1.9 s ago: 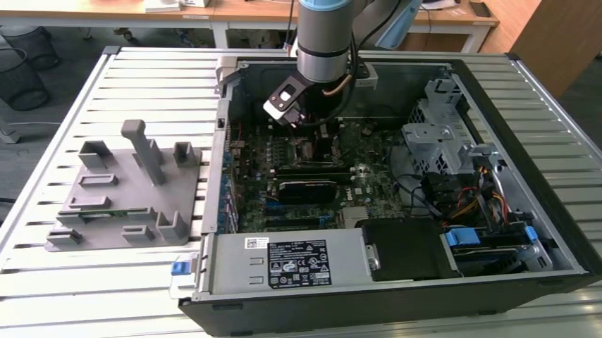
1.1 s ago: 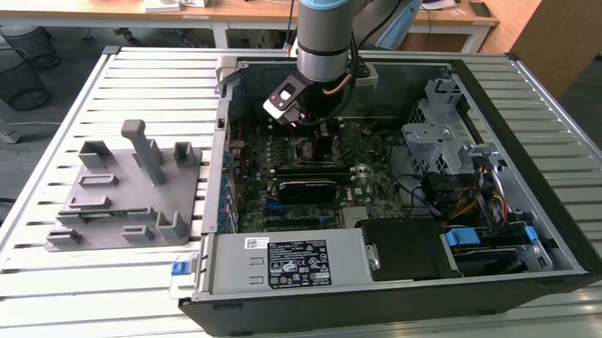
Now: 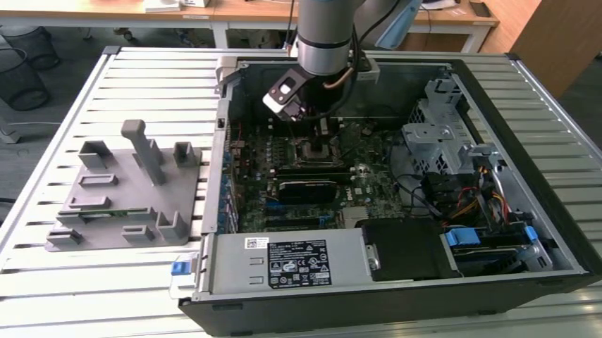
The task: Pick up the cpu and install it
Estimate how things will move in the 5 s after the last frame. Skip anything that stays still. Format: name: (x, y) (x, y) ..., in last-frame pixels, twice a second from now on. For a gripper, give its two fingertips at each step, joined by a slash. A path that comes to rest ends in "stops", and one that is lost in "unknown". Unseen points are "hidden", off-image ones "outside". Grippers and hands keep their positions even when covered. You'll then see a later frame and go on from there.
gripper: (316, 156)/(314, 147) (315, 151)/(314, 149) (314, 149)/(314, 149) (314, 149)/(314, 148) (314, 148)/(314, 148) (315, 146)/(315, 146) (315, 145)/(315, 145) (315, 143)/(315, 142) (316, 139)/(316, 139) (316, 134)/(316, 134) (317, 131)/(317, 131)

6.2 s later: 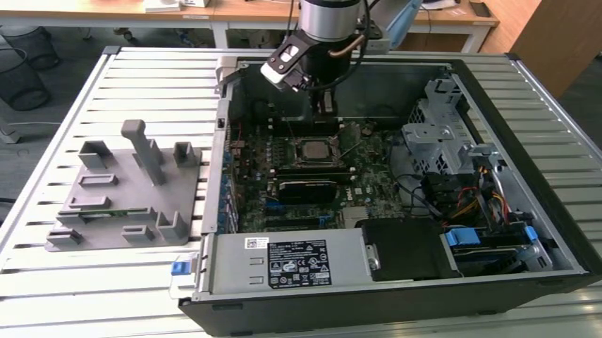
gripper: (317, 134)/(317, 134) (318, 133)/(318, 133) (318, 135)/(318, 135) (321, 131)/(320, 131) (323, 131)/(323, 131) (325, 131)/(325, 131) (327, 132)/(327, 131) (332, 132)/(332, 131) (336, 131)/(336, 131) (339, 131)/(339, 131) (342, 131)/(342, 131)

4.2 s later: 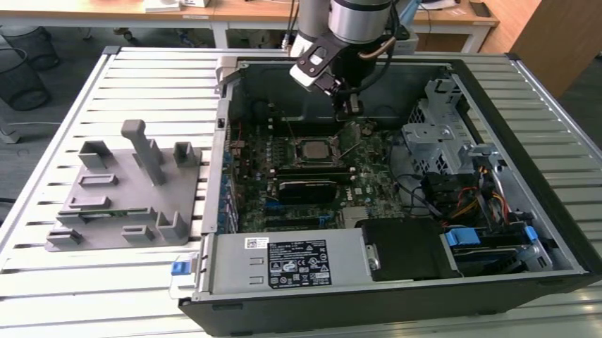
gripper: (337, 131)/(337, 131) (341, 131)/(341, 131) (343, 131)/(343, 131) (345, 131)/(345, 131) (347, 131)/(347, 130) (349, 131)/(349, 130) (353, 130)/(352, 130) (354, 131)/(354, 130) stops

